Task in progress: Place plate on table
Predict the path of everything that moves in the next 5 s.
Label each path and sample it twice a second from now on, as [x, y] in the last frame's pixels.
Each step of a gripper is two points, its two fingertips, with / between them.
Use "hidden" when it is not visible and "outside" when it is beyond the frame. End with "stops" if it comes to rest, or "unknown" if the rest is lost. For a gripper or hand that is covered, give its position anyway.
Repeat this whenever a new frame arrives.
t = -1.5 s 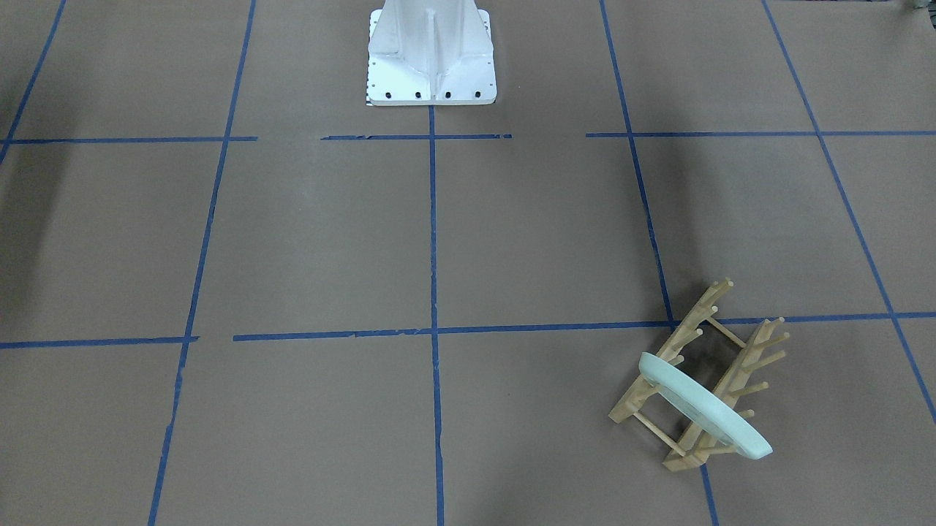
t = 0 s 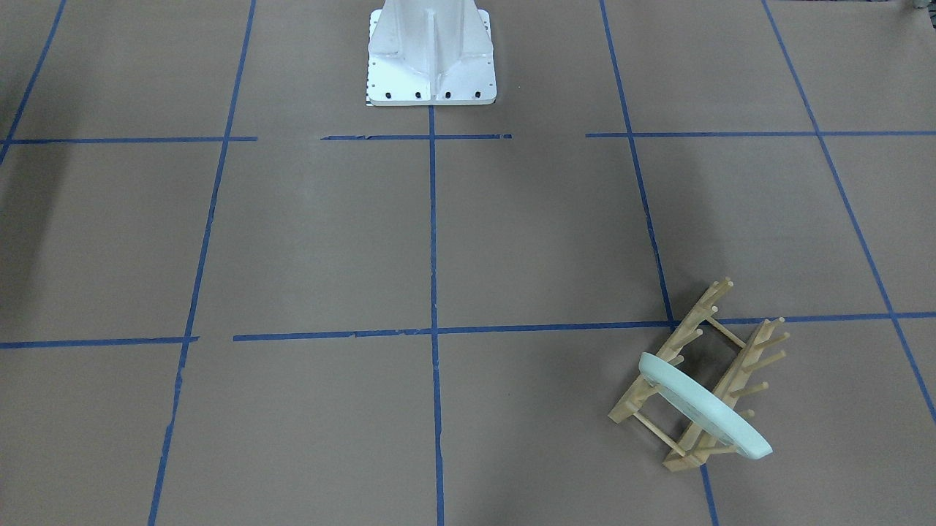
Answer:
robot's left gripper: outside outside/[932, 276] [739, 320]/[722, 322] [719, 354]/[696, 358] [758, 378]/[736, 388] [765, 404]/[743, 420] [742, 404]/[718, 418] [726, 402]/[701, 414] [712, 407]/[696, 414] [710, 406]/[702, 409] [708, 399]/[707, 399]

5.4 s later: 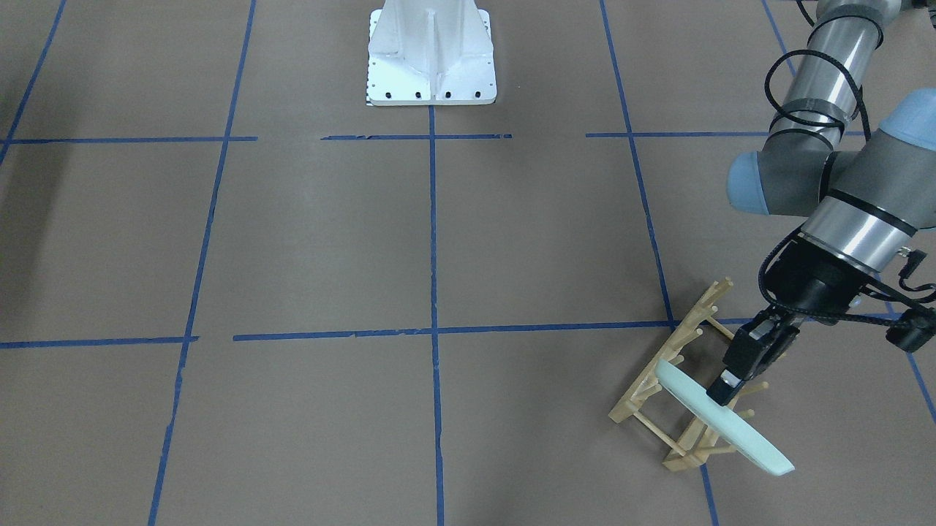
light green plate: [724, 418] [765, 414] [750, 355] [729, 289] [620, 268] [587, 250] [569, 232] [556, 222] stops
robot's left gripper: [715, 400]/[715, 400] [782, 384]/[782, 384] [830, 314]/[830, 314] [700, 249]/[699, 249] [562, 233]/[562, 233] [532, 222]/[531, 222] [527, 210]/[526, 210] [515, 190]/[513, 190] [534, 179]/[492, 182] [652, 217]/[580, 215] [913, 266]/[821, 251]

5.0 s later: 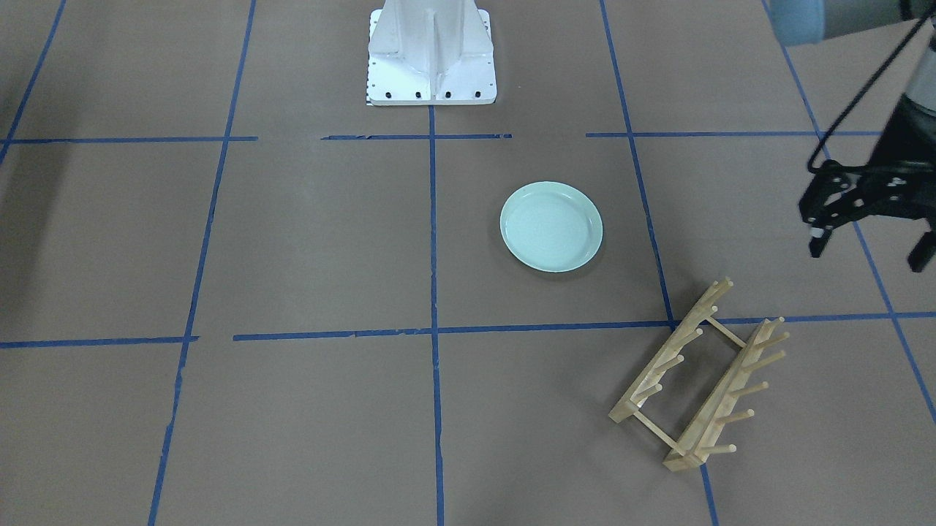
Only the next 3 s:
robot's left gripper: [909, 266]/[817, 251] outside outside outside outside outside outside

